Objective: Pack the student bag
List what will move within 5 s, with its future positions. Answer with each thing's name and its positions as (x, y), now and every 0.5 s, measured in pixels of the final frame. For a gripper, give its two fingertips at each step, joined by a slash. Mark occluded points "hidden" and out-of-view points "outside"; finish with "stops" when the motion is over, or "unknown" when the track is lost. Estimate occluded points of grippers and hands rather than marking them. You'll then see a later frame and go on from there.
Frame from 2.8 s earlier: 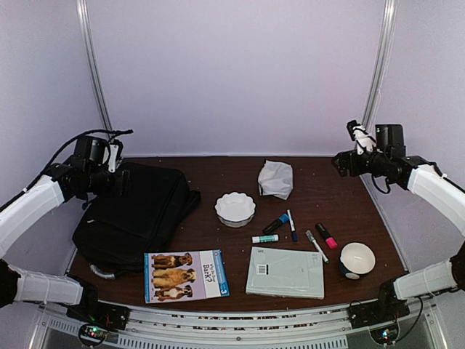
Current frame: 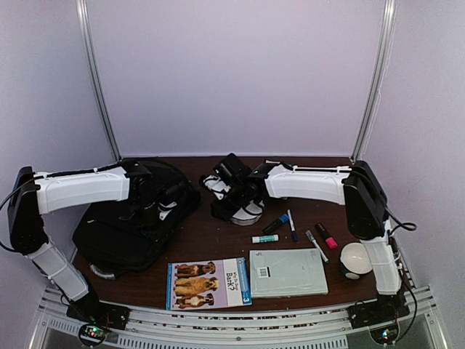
black backpack: (134, 217) (134, 217) (138, 214) (147, 209) (152, 202) stops
left gripper: (154, 238)/(160, 237) (155, 243)/(159, 242) (167, 236)/(171, 235) (183, 217)/(188, 214) (170, 205)/(180, 196) (161, 230)/(174, 220) (159, 252)/(171, 244) (165, 265)/(175, 260) (174, 265)/(181, 262) (178, 268)/(183, 265) (175, 277)/(181, 273)
right gripper: (212, 209)/(219, 217) (253, 214)/(265, 220) (275, 215)/(290, 220) (274, 214)/(290, 218) (274, 215)/(290, 219) (269, 225)/(292, 227) (257, 270)/(275, 269) (247, 299)/(259, 299) (246, 301)/(256, 304) stops

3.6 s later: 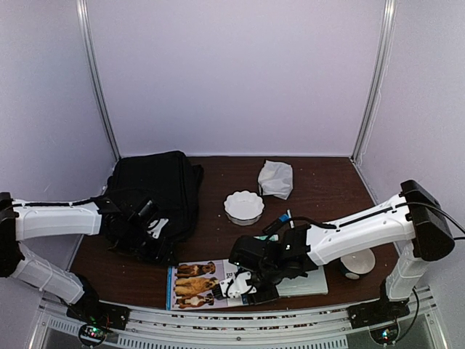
left gripper: (167, 265)/(177, 262) (175, 265)/(182, 262) (177, 270)/(183, 267) (175, 279)/(180, 275) (173, 288)/(178, 283) (171, 289)/(176, 284) (170, 285)/(175, 279) (169, 281)/(175, 275) (169, 278)/(175, 273) (168, 276)/(175, 270) (167, 275)/(174, 269)
right gripper: (246, 302)/(257, 303) (246, 301)/(256, 304) (245, 300)/(255, 303) (244, 298)/(253, 301) (244, 295)/(252, 299) (243, 294)/(251, 298) (242, 294)/(250, 298) (234, 284)/(242, 286) (220, 265)/(227, 267) (214, 260)/(219, 260) (216, 267)/(221, 265)

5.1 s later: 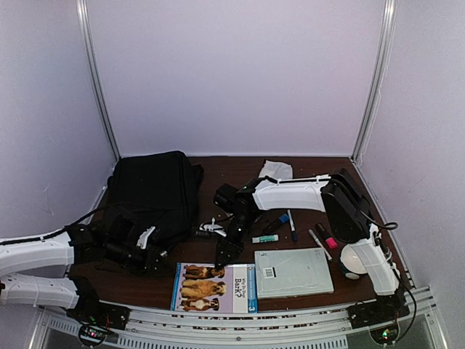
book with dogs on the cover: (215, 288) (214, 289) (214, 291) (216, 294) (218, 299) (219, 303) (219, 303) (219, 303) (219, 302) (220, 289) (220, 285)
left gripper: (167, 274)/(174, 268) (174, 273)/(180, 268) (182, 271)/(188, 266) (187, 268)/(192, 264) (184, 272)/(189, 267) (181, 275)/(186, 270) (179, 259)/(184, 254) (174, 278)/(180, 274) (187, 262)/(193, 258) (187, 258)/(193, 255) (196, 257)/(201, 253)
right gripper: (217, 268)/(221, 267) (218, 269)/(221, 268) (219, 270)/(222, 269) (220, 274)/(224, 272) (226, 276)/(230, 274) (232, 278)/(236, 276) (231, 262)/(234, 260) (278, 290)/(282, 288) (258, 303)/(264, 300) (246, 274)/(252, 272) (258, 290)/(264, 288)

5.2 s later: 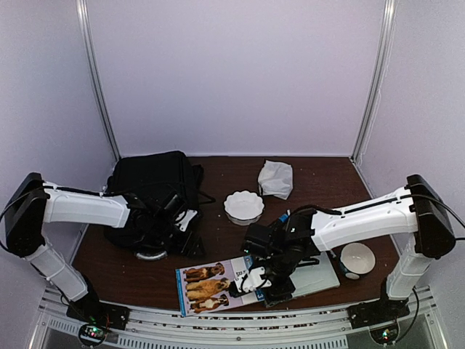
book with dogs on the cover: (220, 285) (212, 282) (207, 273) (209, 267) (211, 267) (216, 266) (221, 269) (225, 269) (228, 268) (231, 268) (232, 267)
left gripper: (200, 257)/(205, 253) (201, 261)/(206, 258) (195, 267)/(200, 263) (186, 270)/(192, 265) (188, 275)/(195, 270) (194, 279)/(201, 275) (202, 280)/(207, 276) (206, 279)/(211, 276) (206, 277)/(213, 273) (208, 273)/(216, 269) (210, 271)/(218, 267)
right gripper: (267, 304)/(272, 302) (257, 294)/(263, 292) (246, 261)/(251, 261) (247, 240)/(252, 241) (244, 250)/(249, 250) (236, 252)/(241, 250) (235, 251)/(241, 249) (234, 252)/(241, 251) (234, 252)/(240, 252) (238, 253)/(243, 252) (239, 251)/(244, 251)

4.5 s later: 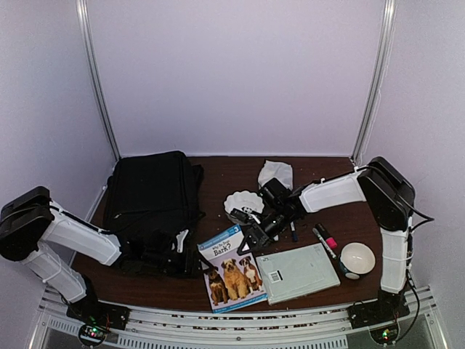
book with dogs on the cover: (231, 268) (232, 267) (233, 265) (223, 257) (216, 240) (214, 230) (213, 227) (214, 224) (216, 218) (215, 196) (214, 190)
left gripper: (208, 273)/(217, 268) (210, 271)/(218, 267) (211, 268)/(218, 265) (203, 251)/(207, 248) (195, 234)/(198, 232) (192, 226)/(195, 224) (190, 223)/(194, 221) (196, 219)/(200, 217) (204, 214)/(208, 211) (204, 191)/(207, 188) (201, 185)/(204, 182)
right gripper: (238, 253)/(243, 252) (239, 251)/(244, 251) (239, 249)/(244, 249) (236, 247)/(241, 247) (231, 230)/(234, 233) (230, 215)/(233, 218) (228, 210)/(231, 213) (228, 207)/(231, 210) (229, 201)/(232, 204) (231, 191)/(233, 195) (236, 178)/(239, 182)

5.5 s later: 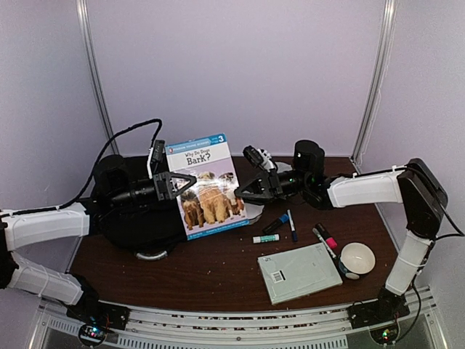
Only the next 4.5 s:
black backpack: (152, 202) (152, 202) (152, 202) (152, 202) (152, 202) (152, 202) (152, 201) (153, 199) (158, 192) (158, 190)
book with dogs on the cover: (207, 187) (206, 188) (206, 190) (235, 175) (254, 160) (261, 153) (261, 156) (260, 162) (255, 183) (219, 206)
left gripper: (193, 182)/(197, 179) (191, 186)/(195, 183) (188, 191)/(193, 187) (159, 209)/(170, 201) (155, 232)/(168, 225) (156, 244)/(168, 238) (156, 244)/(164, 240) (157, 236)/(161, 234) (158, 199)/(162, 197) (161, 190)/(164, 188)
right gripper: (235, 191)/(238, 196) (235, 198)/(238, 201) (235, 204)/(238, 207) (256, 191)/(258, 194) (275, 179)/(278, 182) (284, 175)/(287, 178) (283, 177)/(286, 180) (282, 182)/(285, 185) (279, 199)/(282, 202) (243, 215)/(246, 217)

